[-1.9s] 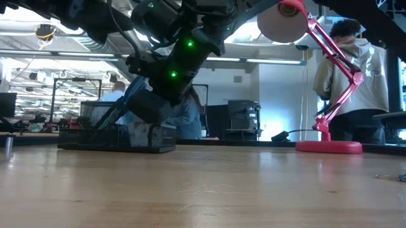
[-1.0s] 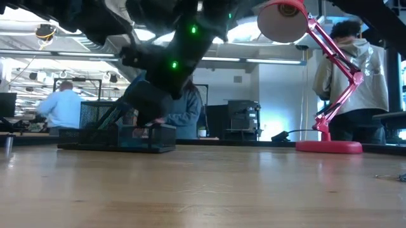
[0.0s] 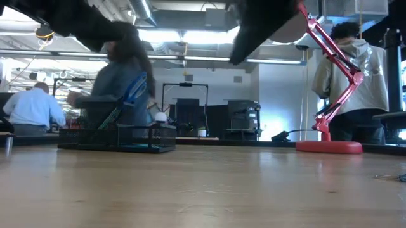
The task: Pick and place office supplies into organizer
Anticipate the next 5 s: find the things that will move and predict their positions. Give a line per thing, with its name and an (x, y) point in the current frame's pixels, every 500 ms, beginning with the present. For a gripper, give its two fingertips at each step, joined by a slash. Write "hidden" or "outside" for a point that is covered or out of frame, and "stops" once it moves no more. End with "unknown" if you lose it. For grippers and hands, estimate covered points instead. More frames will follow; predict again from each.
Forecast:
robot's left gripper: (124, 36)/(121, 34) (126, 35)/(124, 33) (128, 35)/(127, 33) (147, 21)/(142, 15) (152, 28)/(145, 22) (151, 28)/(146, 22) (150, 31)/(144, 26) (149, 33)/(144, 28) stops
robot's right gripper: (227, 61)/(227, 61) (346, 60)/(333, 74) outside/(403, 124) outside outside outside/(400, 149) (405, 151)/(396, 146) outside/(400, 148) outside outside outside/(402, 186)

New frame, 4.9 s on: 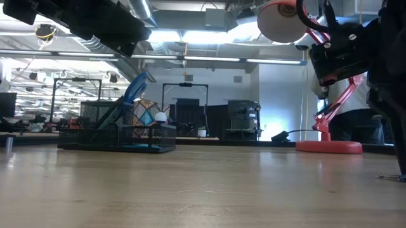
blue binder clip: (396, 178) (396, 178) (395, 178) (390, 177) (348, 150) (290, 112) (240, 80) (189, 48) (179, 40) (178, 38) (178, 37)
robot's left gripper: (149, 34)/(143, 29) (149, 34)/(143, 29) (149, 34)/(143, 29) (149, 34)/(143, 29) (148, 36)/(142, 32) (156, 50)/(147, 56) (180, 41)/(171, 55) (176, 32)/(167, 46) (176, 31)/(167, 45) (175, 24)/(170, 32) (172, 32)/(167, 38)
robot's right gripper: outside/(404, 186) outside/(399, 185) (402, 188)/(397, 184) (396, 185)/(393, 182) (353, 154)/(352, 153) (250, 92)/(251, 95) (201, 42)/(203, 49) (179, 29)/(182, 37) (177, 27)/(179, 36) stops

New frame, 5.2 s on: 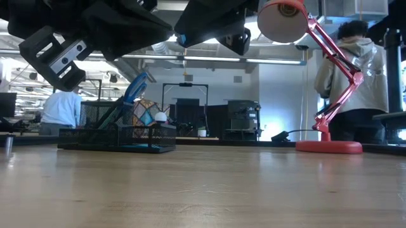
blue binder clip: (178, 37) (178, 36) (181, 68) (128, 110) (113, 124) (109, 131) (105, 137) hidden hidden hidden hidden
robot's left gripper: (170, 33)/(170, 34) (170, 34)/(170, 35) (177, 62)/(177, 62) (121, 112)/(121, 112) (105, 120)/(105, 120) (101, 123)/(101, 124) (102, 121)/(101, 121) (128, 77)/(124, 73) (142, 46)/(137, 40) (142, 54)/(137, 49) (142, 54)/(137, 49)
robot's right gripper: (174, 24)/(177, 32) (173, 19)/(178, 37) (245, 74)/(245, 93) (256, 81)/(254, 97) (257, 81)/(254, 97) (257, 81)/(254, 97) (264, 83)/(260, 98) (399, 91)/(355, 104) outside outside outside

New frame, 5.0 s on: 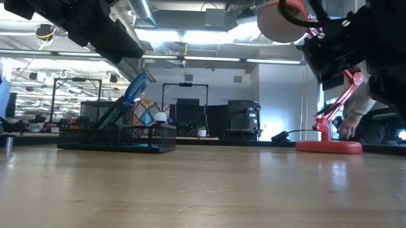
yellow binder clip: hidden hidden hidden hidden hidden hidden (354, 142) (274, 74) (211, 34) (196, 29) (189, 21)
robot's left gripper: (142, 54)/(137, 49) (142, 54)/(137, 49) (142, 54)/(137, 49) (142, 54)/(137, 49) (142, 54)/(137, 49) (142, 54)/(137, 49) (141, 47)/(134, 44) (154, 16)/(140, 25) (192, 10)/(182, 28) (190, 9)/(178, 26) (188, 11)/(180, 22)
robot's right gripper: outside outside outside outside outside outside outside (270, 71)/(268, 78) (208, 15)/(209, 26) (197, 15)/(199, 25) (187, 5)/(189, 16)

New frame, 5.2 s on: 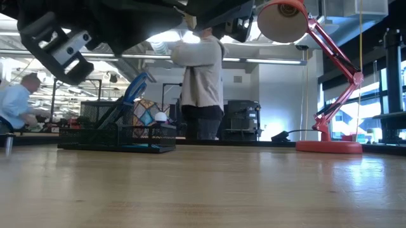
yellow binder clip: (188, 20) (189, 19) (190, 16) (151, 101) (106, 112) hidden hidden hidden hidden hidden hidden
robot's left gripper: (186, 14)/(182, 19) (180, 12)/(179, 12) (180, 12)/(180, 12) (154, 93)/(154, 93) (108, 107)/(108, 107) (100, 121)/(100, 121) (99, 120)/(98, 121) (117, 49)/(115, 46) (99, 28)/(96, 24) (95, 39)/(93, 37) (100, 54)/(98, 52)
robot's right gripper: (186, 4)/(188, 16) (186, 5)/(187, 16) (203, 6)/(203, 37) (269, 76)/(260, 83) (267, 48)/(259, 65) (277, 54)/(267, 71) (278, 54)/(267, 70) (300, 0)/(280, 26) outside/(310, 24) (344, 13)/(319, 33) (351, 27)/(326, 45)

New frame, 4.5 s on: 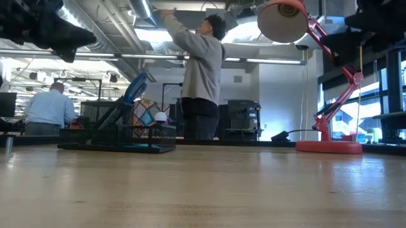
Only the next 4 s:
robot's left gripper: (95, 39)/(93, 37) (100, 54)/(98, 52) (104, 58)/(103, 56) stops
robot's right gripper: (344, 13)/(319, 33) (351, 27)/(326, 45) (354, 11)/(328, 28) (363, 12)/(335, 30) (363, 19)/(335, 37) stops

